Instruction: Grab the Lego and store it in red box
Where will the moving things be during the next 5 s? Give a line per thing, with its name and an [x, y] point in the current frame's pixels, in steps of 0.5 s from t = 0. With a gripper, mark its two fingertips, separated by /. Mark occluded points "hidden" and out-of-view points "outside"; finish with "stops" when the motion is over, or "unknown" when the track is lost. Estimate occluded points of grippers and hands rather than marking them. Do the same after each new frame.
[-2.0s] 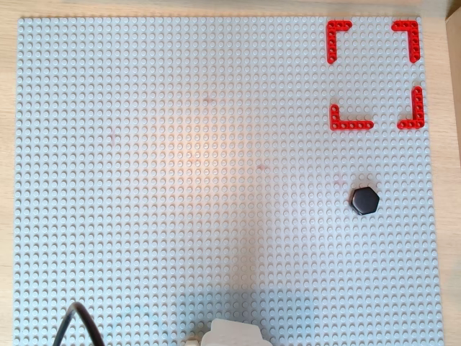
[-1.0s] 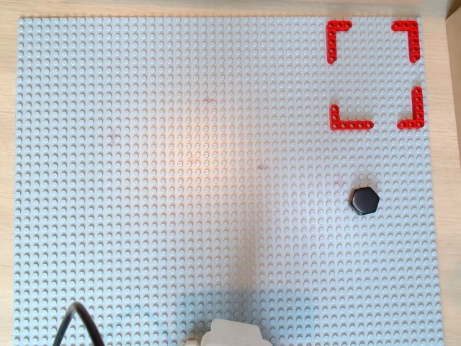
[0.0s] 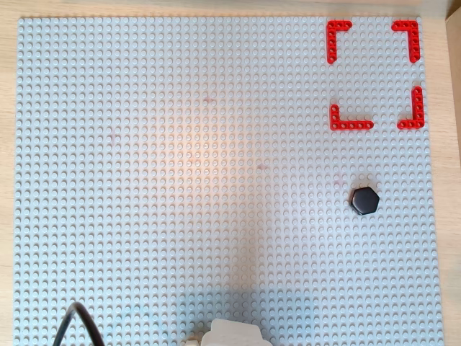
white robot gripper: outside outside [352, 173]/[383, 190] [355, 180]/[387, 199] [360, 187]/[390, 206] [363, 189]/[392, 208] [362, 185]/[392, 204] [350, 180]/[382, 198] [346, 182]/[377, 199] [346, 188]/[376, 204] [346, 193]/[374, 207]

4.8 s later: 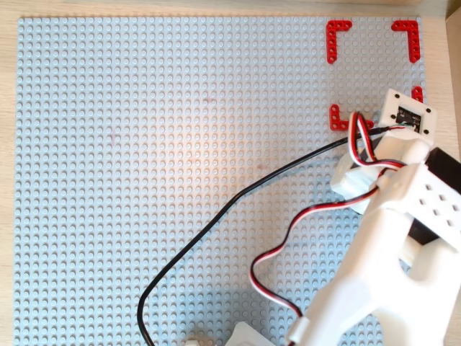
black hexagonal Lego piece: [363, 200] [359, 201] hidden hidden [382, 63] hidden hidden hidden [398, 104] stops
white robot gripper: [346, 192]/[375, 207] [347, 194]/[372, 208] [363, 141]/[389, 153] [346, 80]/[373, 88] [369, 64]/[399, 74] [376, 66]/[412, 79] [364, 79]/[395, 95] [296, 184]/[318, 199] outside outside outside

